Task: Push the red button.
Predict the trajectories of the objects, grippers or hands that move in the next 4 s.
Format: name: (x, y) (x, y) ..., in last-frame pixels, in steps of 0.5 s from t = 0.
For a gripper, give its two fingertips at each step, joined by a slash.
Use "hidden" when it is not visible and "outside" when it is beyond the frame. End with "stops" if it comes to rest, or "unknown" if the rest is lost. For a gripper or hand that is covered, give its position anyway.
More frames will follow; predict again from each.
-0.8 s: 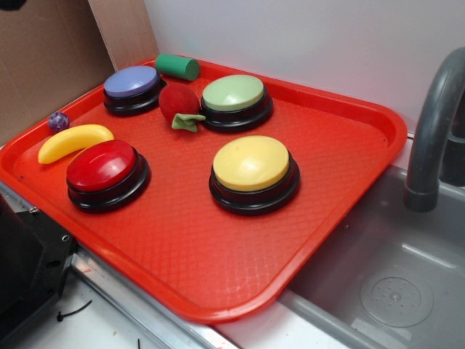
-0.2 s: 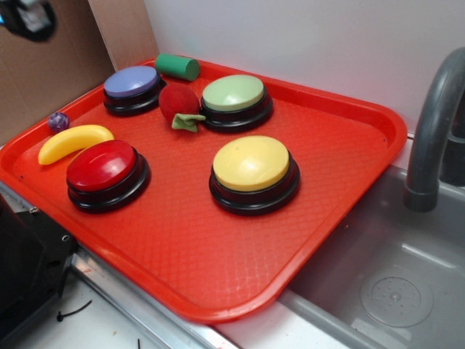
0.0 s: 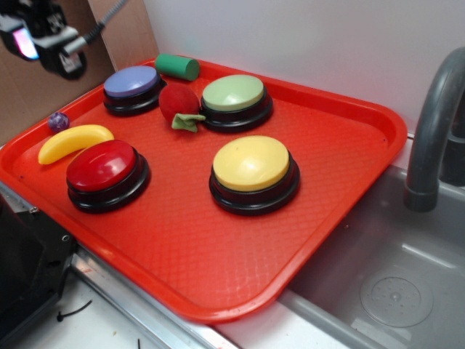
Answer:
red button with black base: (108, 177) (108, 177) (109, 179) (106, 180) (104, 181) stops
robot's right gripper: (44, 60)/(77, 73) (92, 116)/(114, 141) (113, 144)/(132, 173) (108, 133)/(128, 162) (102, 94)/(124, 122) (85, 73)/(109, 101) (66, 56)/(93, 83) (47, 41)/(76, 68) (42, 30)/(72, 55)

